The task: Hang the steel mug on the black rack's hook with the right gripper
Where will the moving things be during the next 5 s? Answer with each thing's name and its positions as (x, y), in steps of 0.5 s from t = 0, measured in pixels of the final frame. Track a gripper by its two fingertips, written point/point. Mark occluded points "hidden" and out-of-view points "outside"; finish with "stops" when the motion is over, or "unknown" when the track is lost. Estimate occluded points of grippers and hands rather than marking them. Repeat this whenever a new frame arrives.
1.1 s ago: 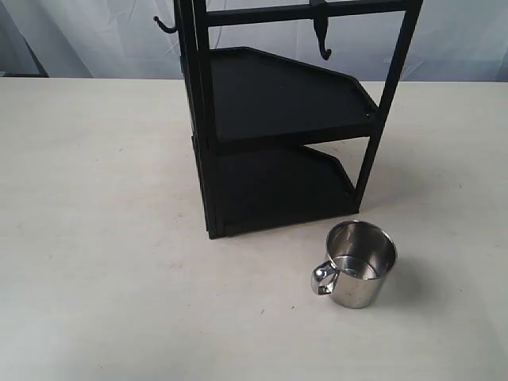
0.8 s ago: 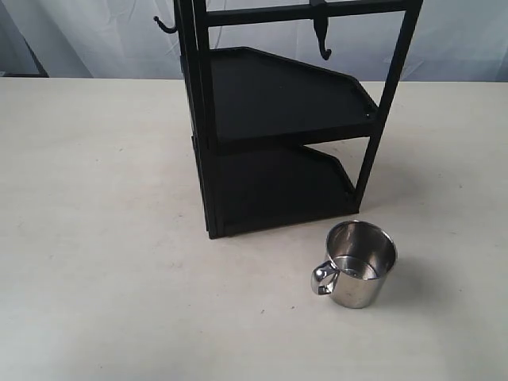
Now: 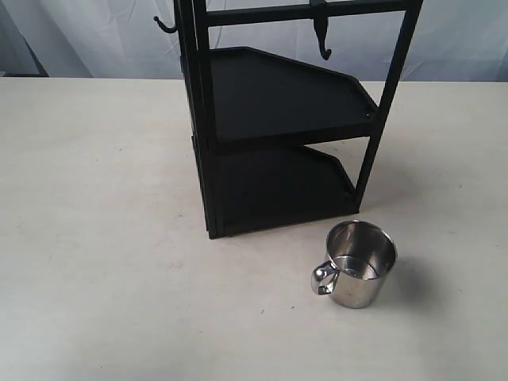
steel mug: (357, 264) (357, 264) (357, 264) (360, 266) (337, 226) (326, 164) (335, 104) (335, 94) (333, 94) (331, 97) (329, 106)
robot's right gripper: outside (446, 231)/(446, 231) (386, 230)/(416, 230) (377, 259)/(399, 260) (355, 275)/(357, 276) (345, 130)/(346, 133) (341, 124)/(341, 127) (338, 131)/(339, 134) (339, 129)/(339, 131) (339, 108)/(342, 150) (338, 105)/(341, 145)

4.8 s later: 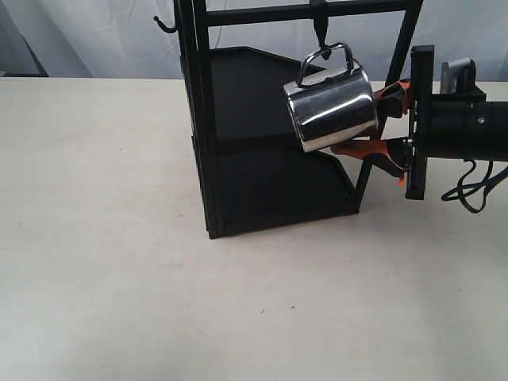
robot's right gripper: (336, 108)/(338, 147) (345, 104)/(351, 142) (352, 107)/(363, 143) (374, 117)/(393, 149) (470, 125)/(473, 127) outside outside outside outside outside outside

